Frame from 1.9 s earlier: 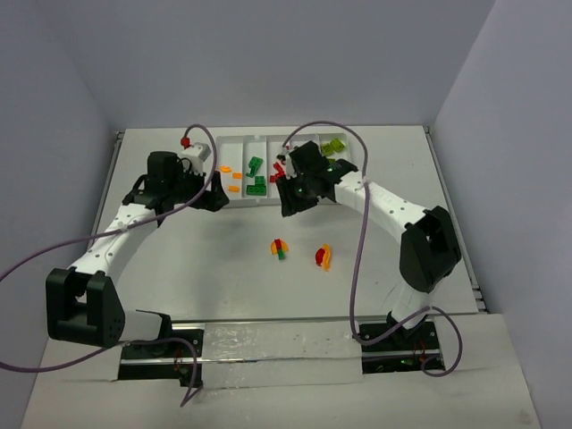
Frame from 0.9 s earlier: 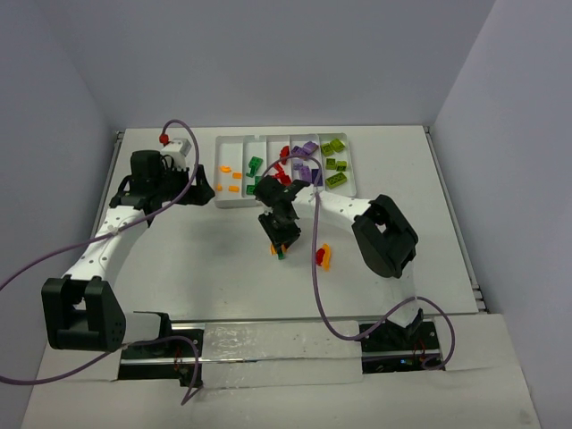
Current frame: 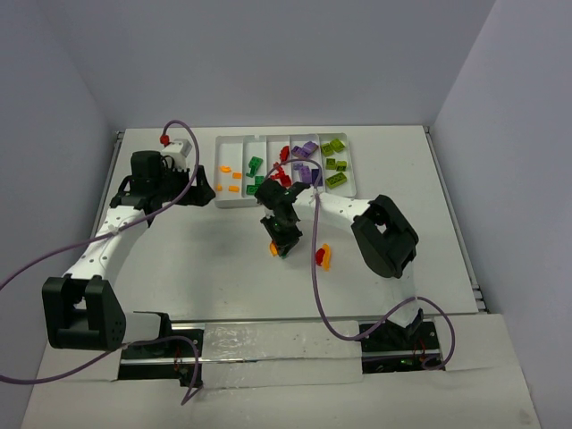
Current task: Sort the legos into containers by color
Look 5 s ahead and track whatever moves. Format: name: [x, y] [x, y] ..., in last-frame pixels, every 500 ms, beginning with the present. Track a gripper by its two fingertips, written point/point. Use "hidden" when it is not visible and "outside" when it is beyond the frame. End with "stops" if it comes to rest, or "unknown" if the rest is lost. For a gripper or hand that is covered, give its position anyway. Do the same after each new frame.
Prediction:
small green brick: [282, 254] hidden hidden hidden hidden [249, 221] hidden [260, 185] hidden hidden hidden
small red brick: hidden [265, 235] [248, 213] [243, 211] [242, 213] [237, 213] [228, 209] stops
orange half-round brick: [277, 248] [266, 241] [245, 218] [241, 216] [240, 218] [234, 218] [226, 214] stops
robot's left gripper: [191, 191]/[214, 193] [206, 211]/[222, 211] [223, 223]/[233, 222] [235, 222]/[241, 221] [236, 219]/[240, 218] [235, 218]/[236, 218] [222, 214]/[222, 214] [219, 208]/[220, 208] [219, 209]/[220, 209] [221, 211]/[222, 211] [224, 211]/[225, 211]
robot's right gripper: [281, 254]/[285, 252] [277, 252]/[280, 250] [254, 223]/[257, 221] [249, 224]/[253, 222] [248, 225]/[251, 223] [249, 226]/[252, 224] [249, 187]/[253, 185] [251, 183]/[258, 180] [246, 191]/[259, 185] [232, 189]/[241, 183] [226, 207]/[237, 200]

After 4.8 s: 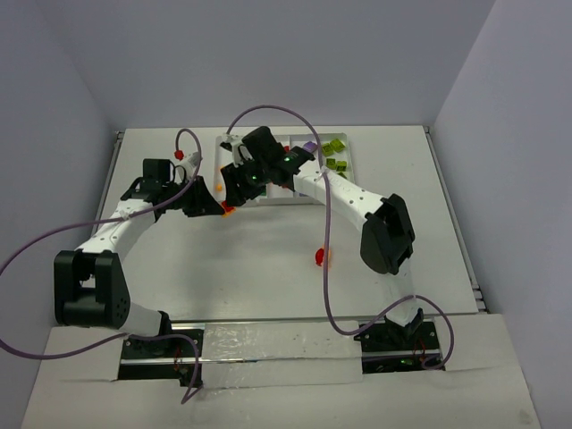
small red brick: [227, 206] [228, 206] [228, 206] [236, 192] [259, 174] [275, 170] [273, 176] stops
orange half-round brick: [226, 210] [227, 211] [228, 211] [225, 208] [220, 198] [218, 185] [216, 164] [221, 148] [227, 154] [228, 160] [228, 160]
robot's left gripper: [223, 211]/[224, 210] [226, 212]/[227, 211] [227, 212]/[228, 212] [221, 209]/[222, 209] [217, 200]/[218, 200] [214, 190]/[215, 190] [211, 175]/[212, 175] [216, 150]/[217, 150] [222, 147]/[225, 147] [219, 147]/[233, 147] [212, 140]/[227, 142]
robot's right gripper: [227, 205]/[237, 198] [227, 213]/[237, 206] [232, 210]/[234, 208] [234, 203]/[237, 201] [274, 172]/[277, 171] [277, 168]/[281, 167] [268, 171]/[286, 166] [279, 165]/[304, 158] [306, 210]/[331, 202] [315, 232]/[336, 223] [323, 252]/[333, 247]

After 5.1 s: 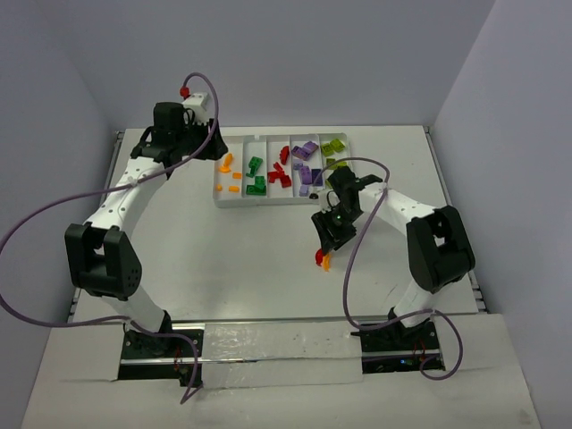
red rounded lego piece: [320, 256] [321, 256] [318, 254] [315, 250] [303, 238] [294, 242] [288, 243] [287, 240] [283, 232] [273, 226] [266, 188]
orange curved lego piece: [327, 251] hidden hidden hidden hidden hidden hidden hidden [291, 233] [295, 235] [296, 236]
orange curved lego piece: [326, 264] [326, 264] [324, 262] [320, 259] [307, 247] [298, 250] [291, 258] [286, 286] stops
robot's left gripper: [212, 147]/[227, 149] [213, 159]/[228, 160] [214, 162]/[229, 164] [227, 189]/[238, 190] [275, 230]/[282, 234] [285, 237]/[293, 242] [286, 234]/[291, 237] [289, 235]/[290, 236] [286, 228]/[287, 229] [270, 221]/[270, 222] [266, 201]/[266, 202]
robot's right gripper: [324, 254]/[334, 249] [324, 258]/[334, 255] [322, 258]/[329, 258] [319, 253]/[324, 254] [303, 240]/[308, 241] [294, 245]/[299, 245] [292, 246]/[297, 246] [293, 245]/[298, 245] [295, 237]/[298, 237] [300, 238]/[300, 238] [306, 234]/[309, 234]

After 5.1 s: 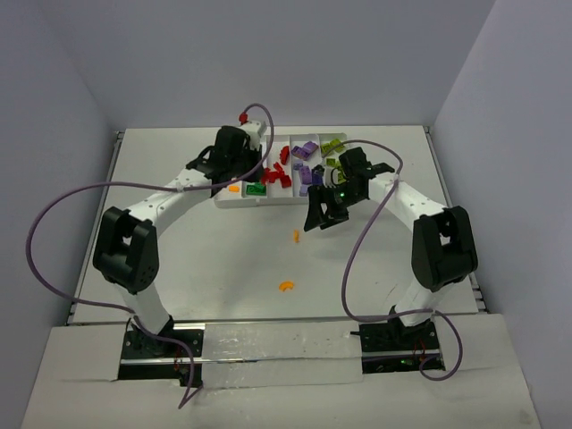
red rounded lego piece: [265, 176] [273, 167] [274, 180] hidden [274, 180] stops
orange curved lego piece: [296, 236] [296, 236] [296, 236] [296, 236] hidden hidden [241, 187] [236, 174] [235, 179] hidden [234, 181]
robot's left gripper: [263, 173]/[264, 173] [272, 163]/[273, 163] [267, 165]/[281, 168] [288, 223]/[302, 231] [286, 239]/[301, 247] [293, 237]/[297, 239] [264, 221]/[265, 221] [233, 184]/[234, 184] [225, 175]/[236, 178] [238, 188]/[252, 197] [280, 274]/[284, 291]
robot's right gripper: [305, 229]/[319, 228] [313, 227]/[332, 224] [318, 223]/[338, 220] [341, 212]/[367, 214] [344, 211]/[370, 214] [343, 211]/[368, 214] [340, 212]/[364, 215] [337, 213]/[362, 215] [337, 214]/[361, 215] [338, 214]/[362, 215] [343, 214]/[368, 215]

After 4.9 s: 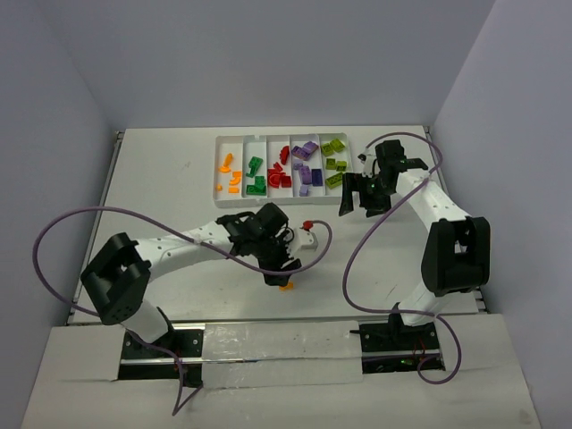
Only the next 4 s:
orange curved lego piece: [286, 286] hidden hidden [253, 213] [246, 202] [233, 181] [230, 180] stops
robot's left gripper: [281, 267]/[286, 284] [279, 277]/[284, 294] [285, 280]/[288, 289] [279, 271]/[281, 276] [224, 163]/[229, 165] [230, 176]/[234, 177] [220, 166]/[243, 169] [159, 154]/[185, 152] [148, 194]/[175, 190]
robot's right gripper: [340, 214]/[365, 215] [348, 211]/[373, 213] [348, 211]/[374, 214] [348, 211]/[374, 214] [344, 198]/[369, 201] [342, 191]/[366, 194] [341, 185]/[365, 188] [357, 182]/[385, 179] [361, 191]/[389, 188]

